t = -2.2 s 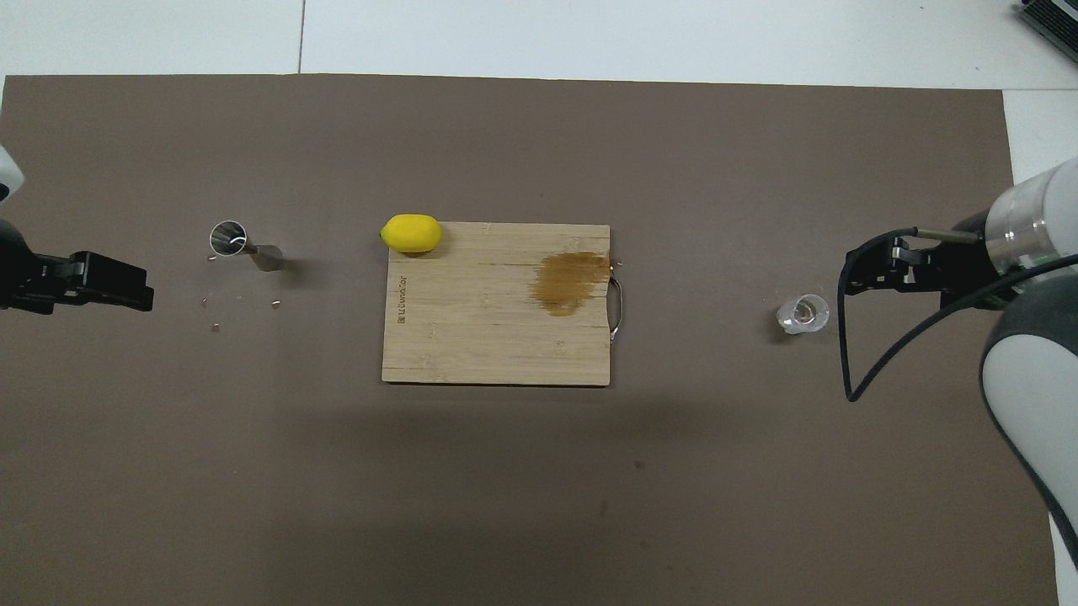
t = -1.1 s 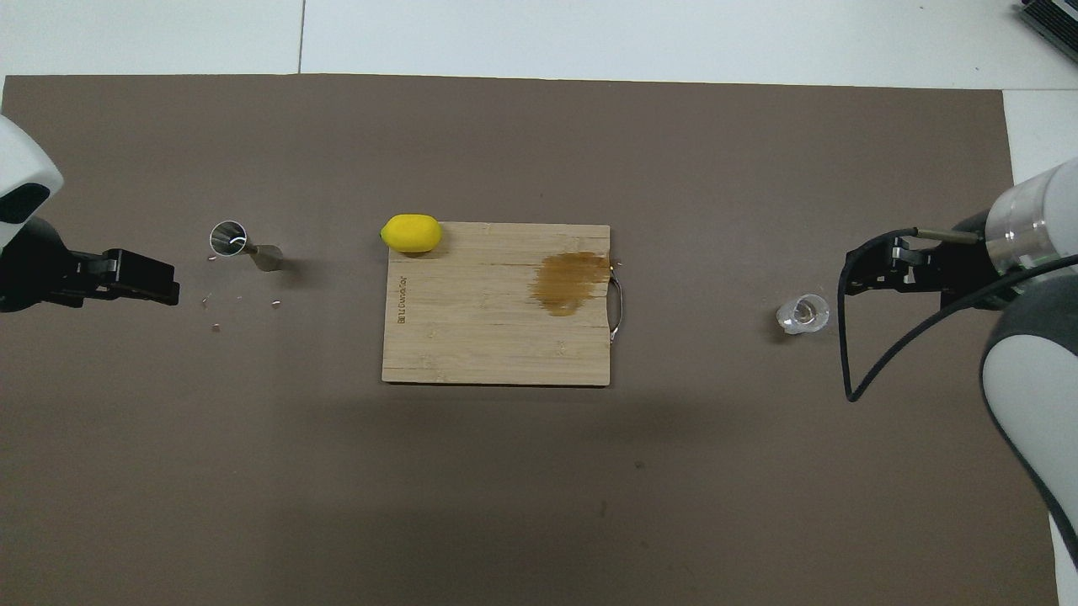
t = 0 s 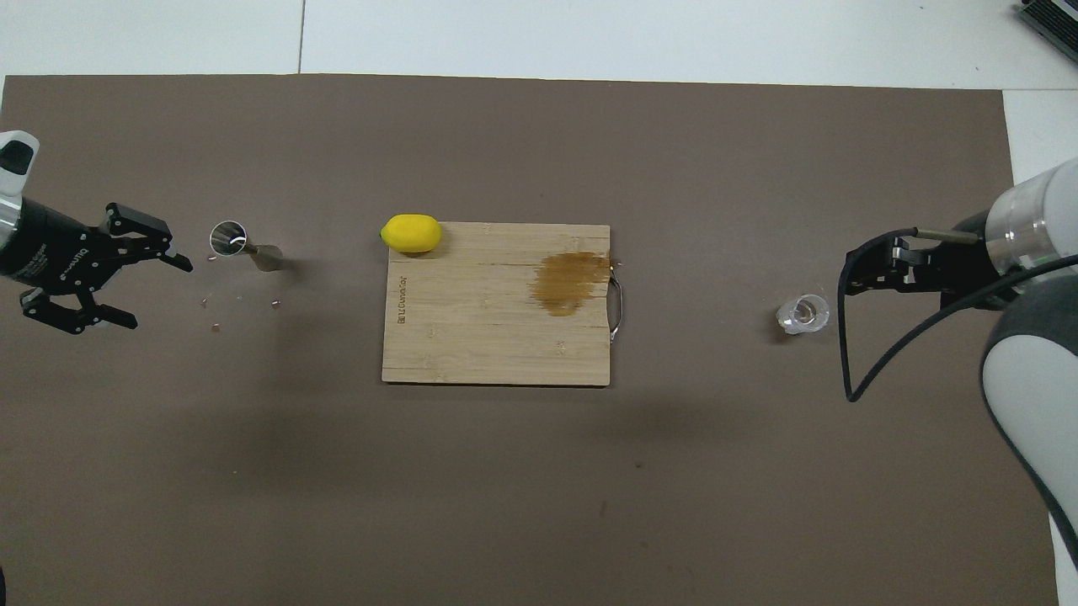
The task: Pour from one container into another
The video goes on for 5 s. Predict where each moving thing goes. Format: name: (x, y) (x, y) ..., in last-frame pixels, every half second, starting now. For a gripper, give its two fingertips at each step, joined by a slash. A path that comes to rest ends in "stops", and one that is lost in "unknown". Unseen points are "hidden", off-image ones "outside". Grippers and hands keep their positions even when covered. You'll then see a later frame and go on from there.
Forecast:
steel jigger: (243, 246) (243, 246) (243, 246) (243, 246) (243, 246) (243, 246) (243, 246) (243, 246) (244, 246) (260, 243) (309, 239)
robot's left gripper: (182, 265)/(129, 317) (164, 234)/(147, 304) (169, 224)/(178, 288) (191, 225)/(207, 285) (209, 214)/(227, 274) (215, 218)/(233, 277) (215, 210)/(236, 269) (219, 210)/(240, 264) (232, 222)/(243, 253) (243, 220)/(254, 252) (307, 211)/(314, 246)

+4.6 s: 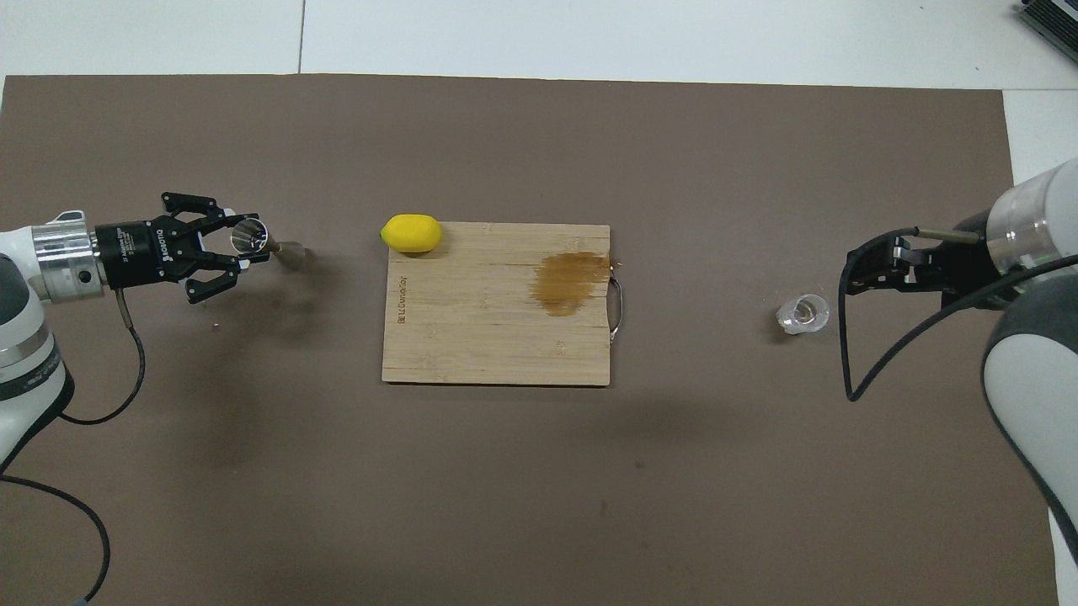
steel jigger: (264, 242) (324, 237) (412, 231) (503, 238) (545, 249) (556, 255) stops
robot's left gripper: (254, 217)/(264, 250) (323, 210)/(329, 246) (401, 203)/(409, 241) (507, 208)/(523, 243) (552, 226)/(568, 258) (552, 227)/(567, 258) (557, 233)/(572, 264) (545, 219)/(573, 278) (559, 204)/(584, 270) (506, 207)/(504, 281) (421, 200)/(390, 271)
robot's right gripper: (942, 300)/(853, 284) (962, 301)/(874, 280) (976, 318)/(906, 263) (956, 311)/(927, 234) (903, 310)/(892, 247) (867, 330)/(857, 273) (822, 346)/(816, 292) (801, 344)/(798, 289) (792, 346)/(790, 290) (788, 342)/(786, 293) (792, 319)/(792, 288)

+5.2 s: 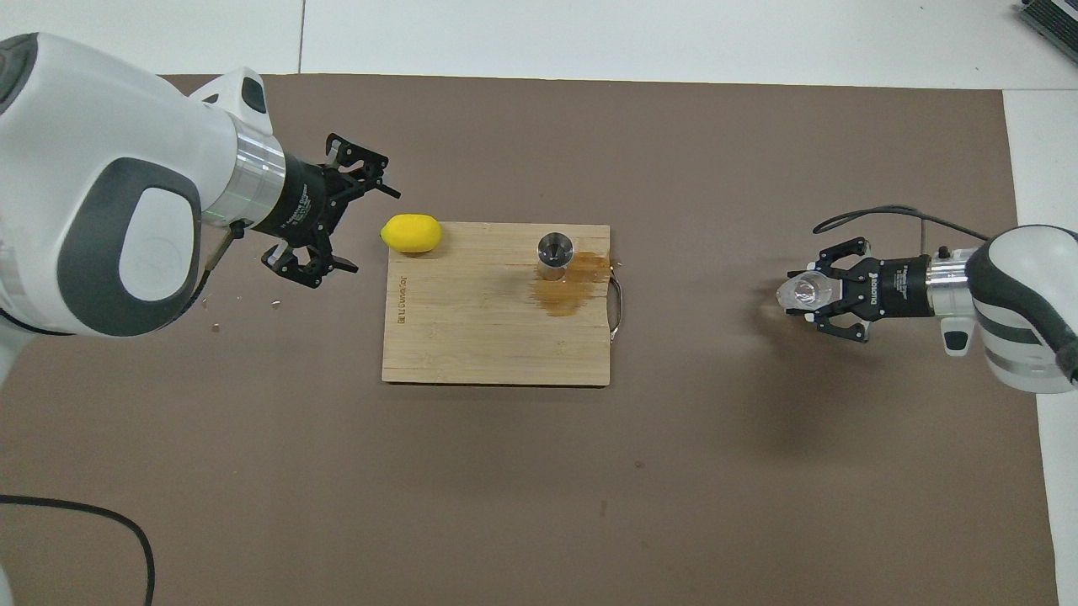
small clear glass: (803, 293) (748, 256) (682, 235) (620, 229) (594, 232) (583, 244) (588, 244) (582, 246) (581, 247) hidden hidden
robot's left gripper: (388, 192)/(351, 260) (266, 166)/(208, 219) (185, 200)/(106, 222) (163, 282)/(70, 280) (152, 285)/(56, 284) (138, 292)/(40, 292) (138, 291)/(40, 291) (137, 290)/(39, 290) (137, 290)/(39, 290) (113, 288)/(15, 291) (129, 290)/(30, 292)
robot's right gripper: (785, 309)/(786, 277) (731, 277)/(733, 244) (668, 256)/(672, 222) (612, 258)/(617, 224) (595, 256)/(597, 221) (589, 261)/(587, 226) (599, 260)/(595, 225) (598, 255)/(591, 221) stops

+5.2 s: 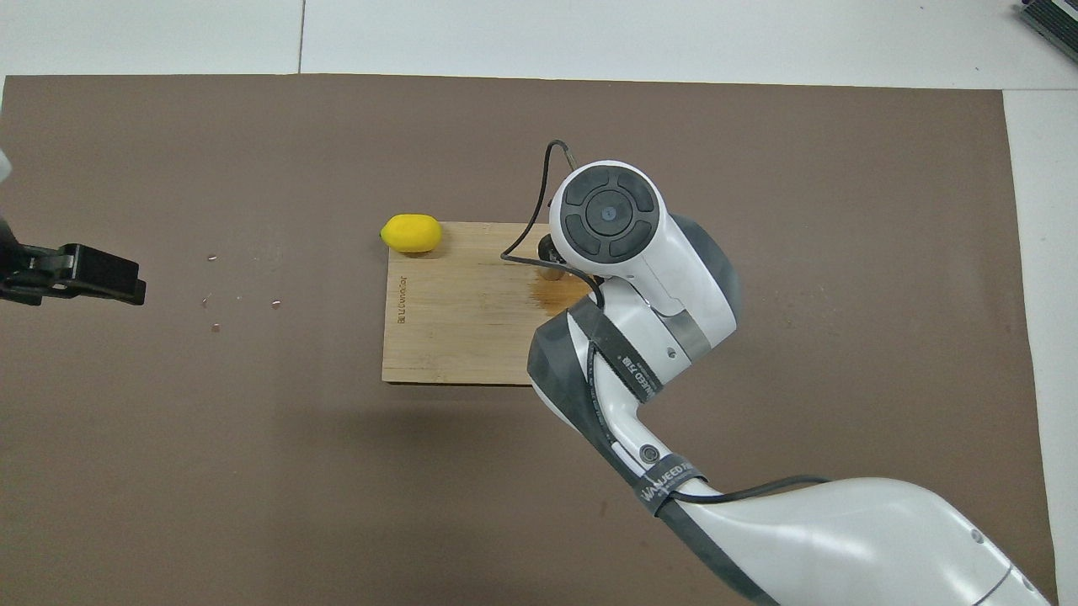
small clear glass: hidden hidden hidden hidden hidden (572, 236) (585, 218) (624, 209) (684, 238) (745, 267) (780, 293)
robot's right gripper: (595, 253)/(584, 218) (588, 252)/(576, 218) (590, 250)/(578, 215) (589, 250)/(576, 216) (585, 249)/(574, 215) (583, 246)/(575, 210) (591, 238)/(587, 201) (622, 227)/(624, 191) (692, 250)/(692, 217) (736, 287)/(734, 256) (768, 309)/(765, 279)

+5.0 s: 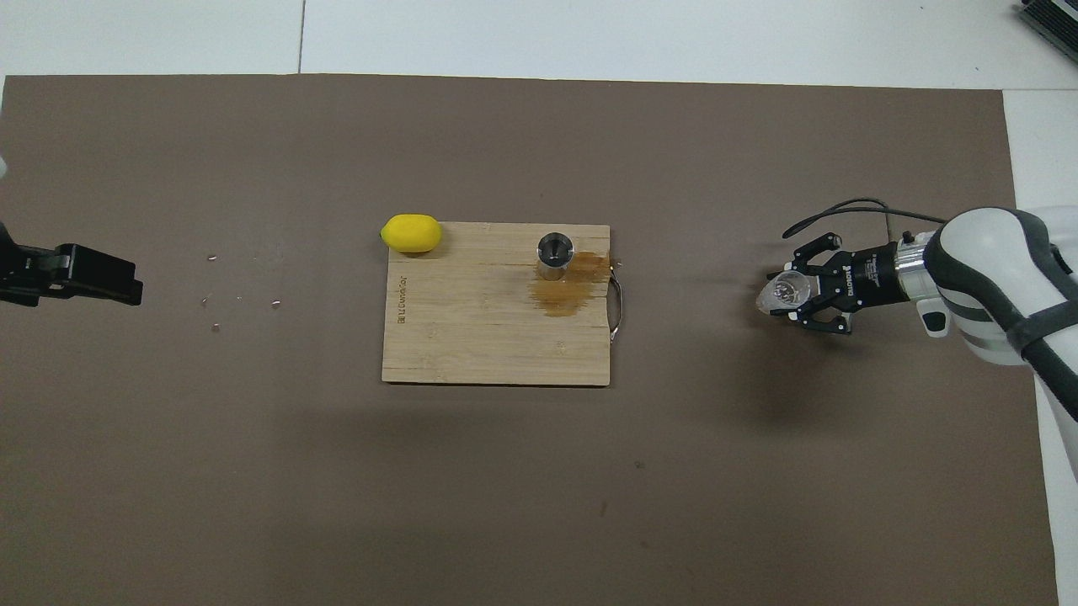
robot's right gripper: (770, 310)/(767, 280) (779, 324)/(775, 294) (792, 343)/(785, 287) (843, 344)/(829, 286) (832, 341)/(787, 295) (802, 328)/(741, 302) (873, 307)/(795, 292) (936, 288)/(847, 272) (935, 297)/(845, 288) stops

